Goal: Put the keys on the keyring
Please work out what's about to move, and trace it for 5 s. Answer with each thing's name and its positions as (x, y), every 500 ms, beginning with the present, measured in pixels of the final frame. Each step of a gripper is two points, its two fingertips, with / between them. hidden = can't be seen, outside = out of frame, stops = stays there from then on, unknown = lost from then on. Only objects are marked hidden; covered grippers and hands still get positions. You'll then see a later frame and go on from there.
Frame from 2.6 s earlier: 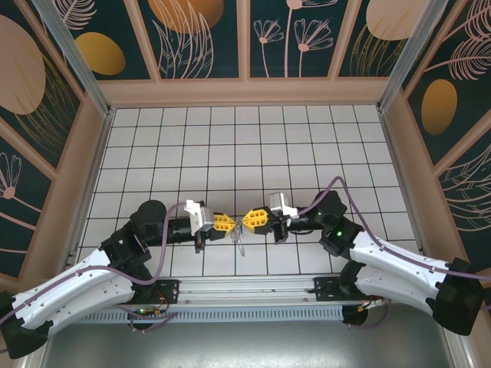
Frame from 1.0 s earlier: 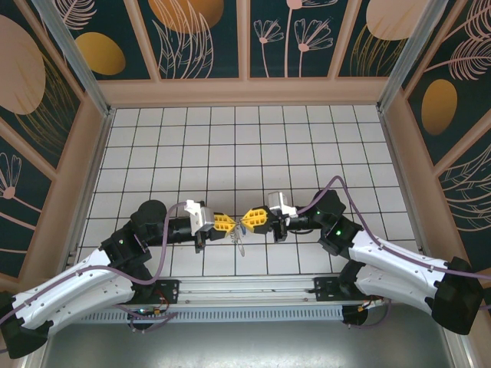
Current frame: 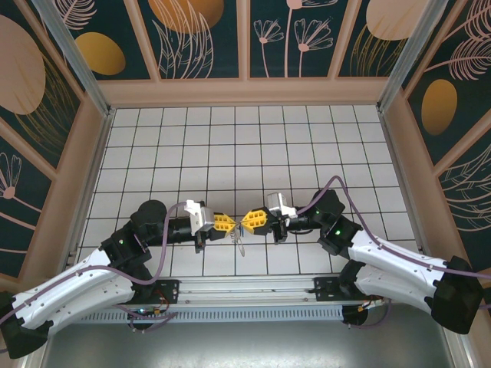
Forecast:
metal keyring holder: (238, 238) (238, 238) (238, 238) (238, 238) (238, 238) (238, 238) (238, 238) (238, 238) (238, 234) (244, 231) (243, 231)
key with blue tag: (242, 228) (242, 228) (242, 228) (242, 228) (242, 228) (242, 227) (243, 227) (244, 227) (249, 225) (247, 219) (244, 222)
robot's right gripper: (243, 223)/(243, 223) (243, 221)/(243, 221) (243, 223)/(243, 222) (243, 223)/(243, 222) (243, 222)/(243, 222) (243, 221)/(243, 221) (243, 221)/(243, 221) (243, 222)/(243, 222) (254, 223)/(254, 223) (251, 212)/(251, 212) (248, 218)/(248, 217)

